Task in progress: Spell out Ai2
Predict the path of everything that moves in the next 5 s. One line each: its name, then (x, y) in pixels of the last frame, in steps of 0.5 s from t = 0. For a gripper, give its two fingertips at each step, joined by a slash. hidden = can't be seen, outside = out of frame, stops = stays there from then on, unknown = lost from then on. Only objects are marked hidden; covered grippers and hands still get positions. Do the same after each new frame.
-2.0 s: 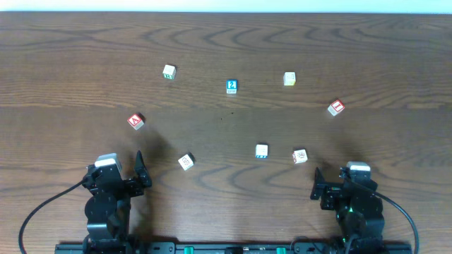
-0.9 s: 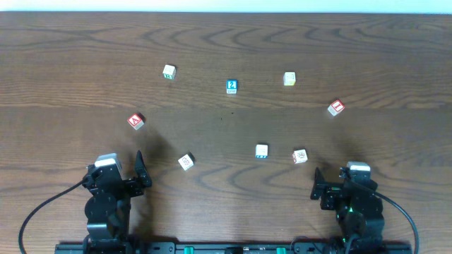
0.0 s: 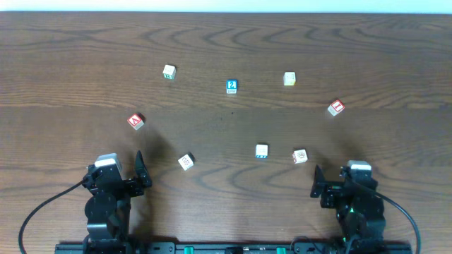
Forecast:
robot's right gripper: (318, 167)/(354, 169) (322, 148)/(352, 156) (330, 121)/(362, 133) (327, 65)/(359, 83) (330, 89)/(351, 115) (322, 96)/(341, 120) (332, 97)/(348, 117) (330, 103)/(341, 116) (332, 107)/(339, 114) (325, 81)/(333, 86) (254, 89)/(263, 90)

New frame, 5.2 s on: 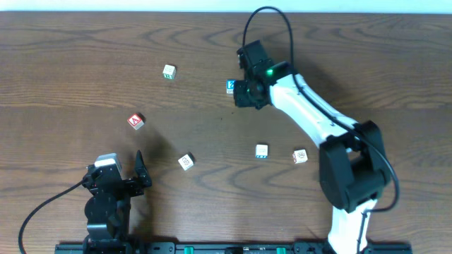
robot's right gripper: (239, 99)/(249, 99) (225, 109)/(234, 108) (228, 111)/(238, 110) (228, 111)/(238, 111) (227, 113)/(237, 113) (223, 112)/(241, 111) (219, 82)/(239, 81) (228, 76)/(248, 76) (223, 86)/(242, 85) (223, 86)/(240, 85) (227, 88)/(236, 87)

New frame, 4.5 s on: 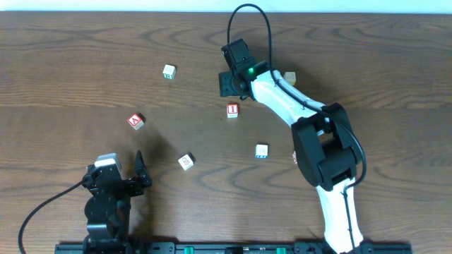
robot's right gripper: (223, 86)/(240, 85) (227, 88)/(236, 87) (229, 89)/(237, 88) (240, 78)/(248, 77) (248, 73)/(256, 73) (247, 95)/(255, 96) (245, 103)/(253, 104) (241, 109)/(248, 109) stops

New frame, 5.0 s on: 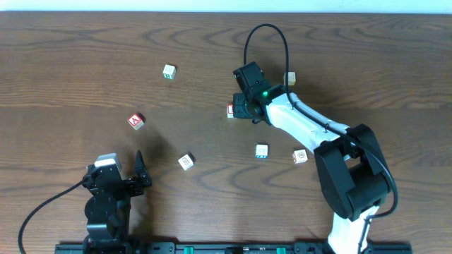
robot's right gripper: (241, 108)/(248, 108) (240, 108)/(250, 108) (239, 107)/(250, 107) (250, 95)/(253, 96) (258, 106)/(258, 106) (250, 107)/(250, 107) (261, 101)/(267, 101) (305, 104)/(348, 108) (309, 146)/(350, 148) (313, 147)/(353, 145) (311, 178)/(347, 175)

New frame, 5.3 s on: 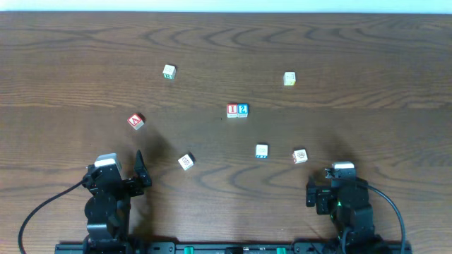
robot's left gripper: (106, 152)/(143, 149) (110, 152)/(146, 149) (106, 152)/(136, 137) (111, 114)/(140, 95) (124, 108)/(151, 90) (120, 117)/(144, 94) (128, 129)/(150, 107) (133, 130)/(154, 108) (129, 126)/(146, 106) (132, 123)/(147, 104) (135, 121)/(146, 107)

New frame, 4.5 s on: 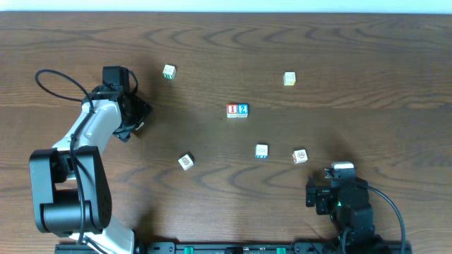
robot's left gripper: (132, 123)/(147, 104) (135, 121)/(146, 107) (136, 121)/(145, 110) (135, 123)/(146, 110) (134, 123)/(144, 112) (136, 121)/(142, 114) (135, 111)/(142, 105) (166, 92)/(175, 88) (190, 97)/(199, 95) (206, 90)/(214, 89) (223, 99)/(231, 99)

